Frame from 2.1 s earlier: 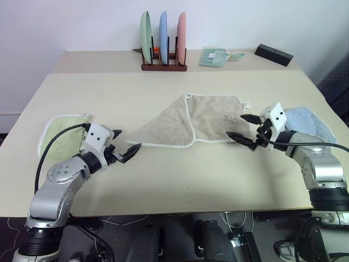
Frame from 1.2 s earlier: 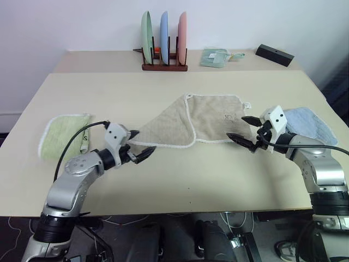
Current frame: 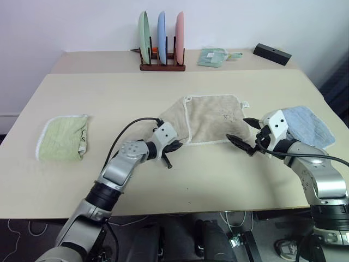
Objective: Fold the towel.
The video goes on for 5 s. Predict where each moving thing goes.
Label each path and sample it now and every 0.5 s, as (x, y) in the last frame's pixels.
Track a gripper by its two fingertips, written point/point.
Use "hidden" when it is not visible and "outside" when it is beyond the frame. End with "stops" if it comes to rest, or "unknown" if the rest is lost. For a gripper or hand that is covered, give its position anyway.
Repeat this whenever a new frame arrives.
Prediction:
beige towel: (194, 122) (181, 135) (176, 141) (177, 141) (182, 143) (196, 154) (198, 157) (199, 156) (194, 126) (177, 83) (181, 142)
left gripper: (180, 141)/(183, 144) (139, 163)/(142, 168) (125, 174)/(128, 179) (132, 175)/(136, 180) (138, 174)/(143, 180) (137, 171)/(141, 176) (138, 171)/(142, 176) (138, 165)/(142, 170) (122, 109)/(125, 111) (99, 71)/(102, 74) (114, 155)/(118, 158)
right gripper: (243, 119)/(226, 135) (241, 112)/(227, 131) (234, 112)/(224, 127) (224, 118)/(218, 127) (221, 125)/(218, 130) (245, 138)/(242, 151) (253, 129)/(250, 143) (251, 121)/(249, 132) (257, 96)/(256, 99) (269, 67)/(268, 71) (263, 130)/(263, 132)

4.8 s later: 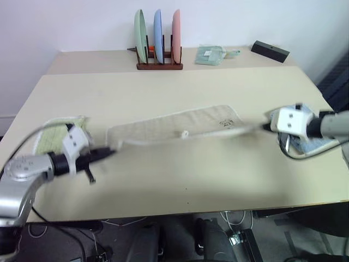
beige towel: (179, 136) (184, 151) (181, 146) (181, 145) (182, 145) (182, 145) (182, 145) (212, 141) (193, 148) stops
left gripper: (113, 148)/(117, 151) (115, 164)/(119, 167) (112, 147)/(116, 150) (104, 128)/(115, 133) (144, 122)/(155, 134) (176, 130)/(185, 147) (183, 138)/(191, 155) (176, 136)/(184, 151) (174, 134)/(182, 149) (168, 143)/(177, 156) (162, 151)/(173, 162)
right gripper: (263, 125)/(262, 127) (264, 136)/(264, 140) (246, 121)/(245, 124) (255, 109)/(248, 126) (257, 135)/(244, 147) (247, 139)/(243, 145) (246, 138)/(247, 140) (270, 120)/(272, 123) (215, 145)/(213, 148) stops

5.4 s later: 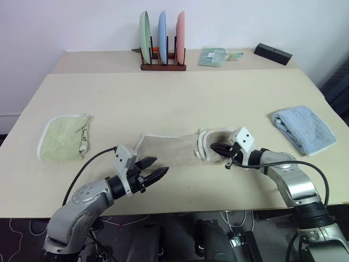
beige towel: (191, 148) (191, 148) (191, 148) (175, 145) (171, 138) (177, 141) (182, 147) stops
left gripper: (157, 158)/(169, 168) (154, 156)/(162, 161) (156, 148)/(159, 150) (130, 136)/(132, 138) (168, 129)/(171, 131) (187, 135)/(195, 144) (184, 127)/(196, 141) (177, 141)/(182, 148) (170, 140)/(173, 144) (159, 138)/(162, 141) (155, 142)/(157, 145)
right gripper: (212, 144)/(210, 147) (213, 131)/(207, 144) (212, 123)/(203, 145) (219, 125)/(210, 147) (227, 125)/(216, 145) (230, 126)/(218, 144) (233, 124)/(222, 141) (204, 136)/(200, 143) (196, 140)/(192, 144) (201, 147)/(202, 152) (193, 148)/(197, 152)

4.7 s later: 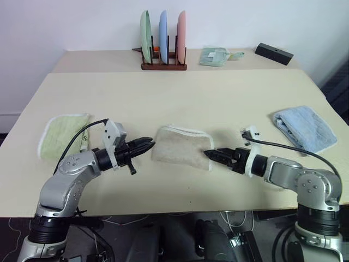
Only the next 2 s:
beige towel: (182, 147) (179, 147) (218, 136) (269, 122) (300, 114)
left gripper: (153, 139)/(155, 142) (156, 144)/(159, 147) (157, 145)/(160, 149) (159, 147)/(161, 151) (160, 148)/(162, 152)
right gripper: (203, 151)/(208, 157) (187, 145)/(189, 150) (226, 137)/(228, 140) (277, 126)/(278, 129) (308, 118)/(309, 122)

